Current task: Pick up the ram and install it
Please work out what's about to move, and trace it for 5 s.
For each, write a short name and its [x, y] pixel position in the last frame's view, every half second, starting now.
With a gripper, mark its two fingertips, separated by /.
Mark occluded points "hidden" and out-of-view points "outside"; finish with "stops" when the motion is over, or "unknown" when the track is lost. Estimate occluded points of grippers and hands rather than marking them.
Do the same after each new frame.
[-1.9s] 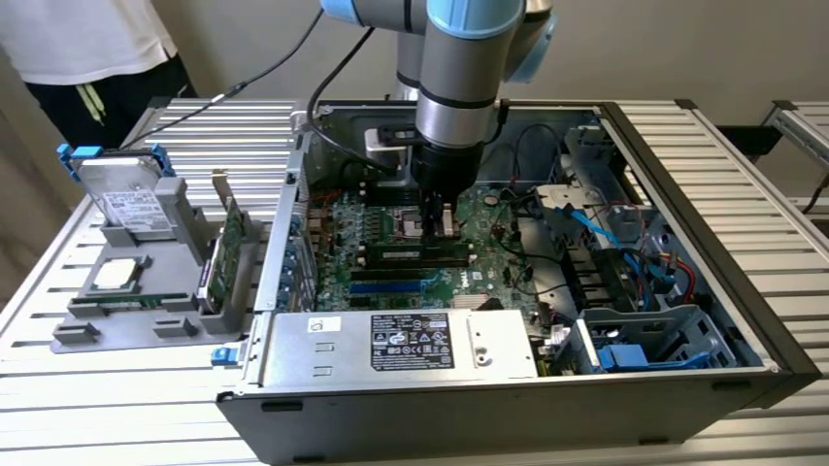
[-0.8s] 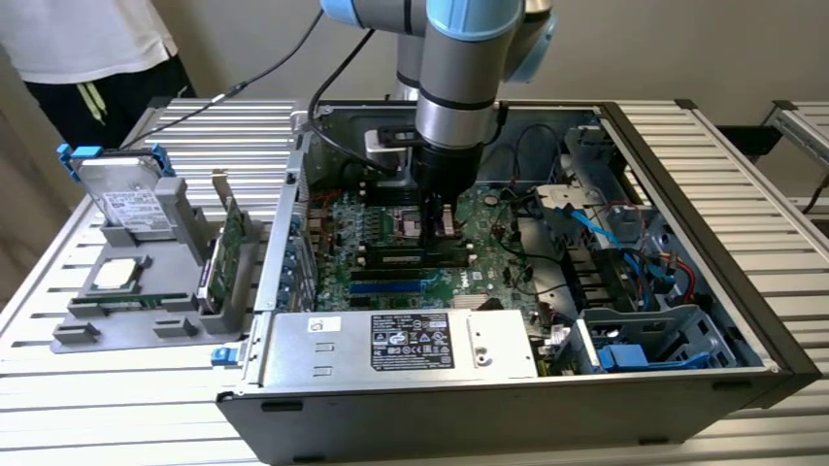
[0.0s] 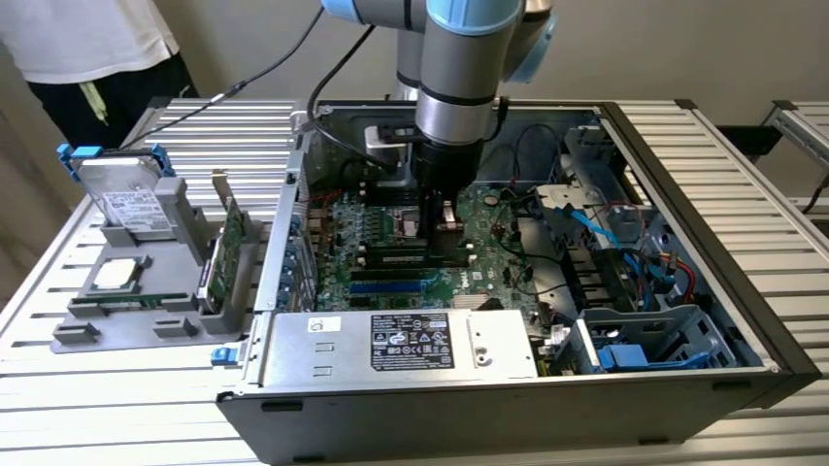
gripper: [425, 238]/[431, 263] [425, 232]/[432, 258] [426, 228]/[432, 252] [427, 234]/[430, 247] [429, 240]/[429, 241] [429, 240]/[429, 240] [429, 240]/[429, 240] [429, 240]/[429, 240] [432, 240]/[432, 240] [442, 240]/[442, 240] [444, 241]/[444, 242]

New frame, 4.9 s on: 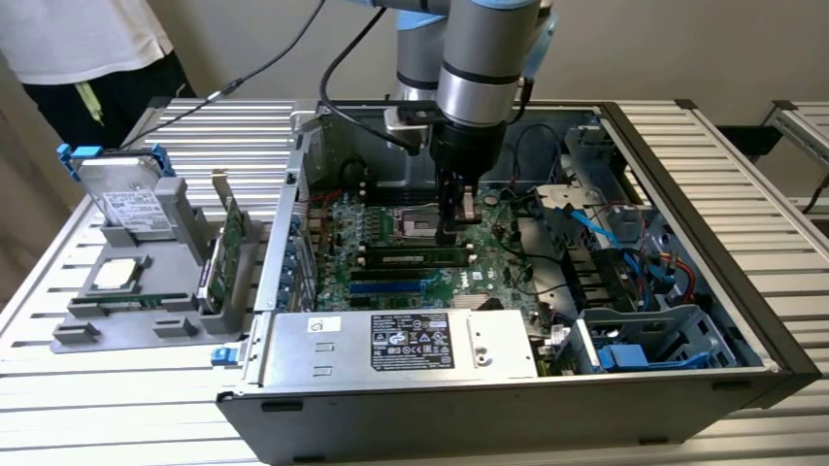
gripper: [444, 241]/[444, 241] [444, 245]/[444, 245] [443, 249]/[443, 249] [443, 246]/[443, 246] [440, 244]/[440, 244] [433, 244]/[433, 244] stops

